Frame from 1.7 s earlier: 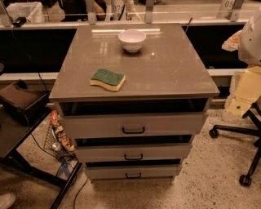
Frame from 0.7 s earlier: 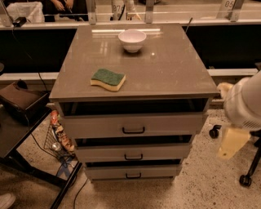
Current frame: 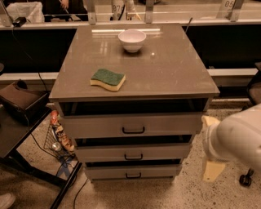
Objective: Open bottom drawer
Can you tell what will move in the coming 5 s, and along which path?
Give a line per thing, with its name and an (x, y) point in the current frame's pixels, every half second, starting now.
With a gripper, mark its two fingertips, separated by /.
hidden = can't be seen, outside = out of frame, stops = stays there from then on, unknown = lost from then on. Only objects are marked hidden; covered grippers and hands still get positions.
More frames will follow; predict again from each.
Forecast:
robot gripper: (203, 118)/(207, 180) (202, 119)/(207, 182) (195, 126)/(200, 185) (186, 136)/(189, 188) (176, 145)/(179, 192) (177, 150)/(180, 198) (172, 155)/(175, 200) (163, 160)/(167, 203) (156, 165)/(160, 206) (150, 170)/(155, 207) (145, 174)/(150, 207)

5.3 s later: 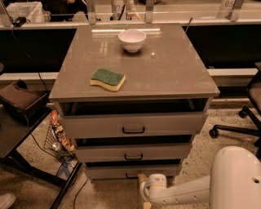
grey drawer with black handle: (133, 171) (133, 171) (133, 171) (133, 172) (133, 172) (133, 173) (133, 176) (133, 176) (133, 177) stops
robot gripper: (140, 174)/(146, 207) (137, 176)/(143, 207) (135, 176)/(140, 207) (134, 176)/(138, 199) (133, 176)/(135, 189) (132, 178)/(133, 184) (133, 183)/(134, 187) (134, 185)/(135, 190) (135, 187)/(136, 192) (136, 189)/(137, 194) (137, 191)/(138, 196)

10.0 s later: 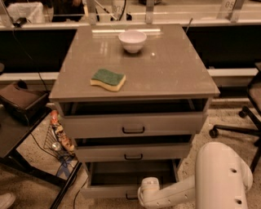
robot gripper: (139, 193)/(140, 198) (136, 193)/(138, 196) (132, 192)/(135, 195) (133, 188)/(135, 191) (140, 179)/(143, 182) (148, 170)/(150, 173) (155, 163)/(157, 165) (156, 165)/(159, 167) (160, 170)/(163, 173) (160, 172)/(163, 175) (160, 174)/(162, 177)

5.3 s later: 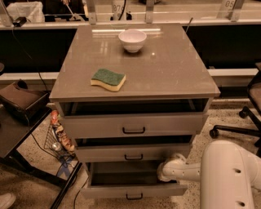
grey drawer with black handle: (133, 180) (134, 182) (134, 184) (134, 188) (134, 189) stops
robot gripper: (159, 175)/(162, 178) (161, 181)/(164, 185) (162, 188)/(165, 191) (169, 199)/(172, 202) (170, 203)/(174, 206) (160, 196)/(163, 199) (155, 196)/(159, 199) (156, 202)/(159, 205) (156, 206)/(160, 207) (156, 207)/(160, 207) (156, 207)/(160, 207)

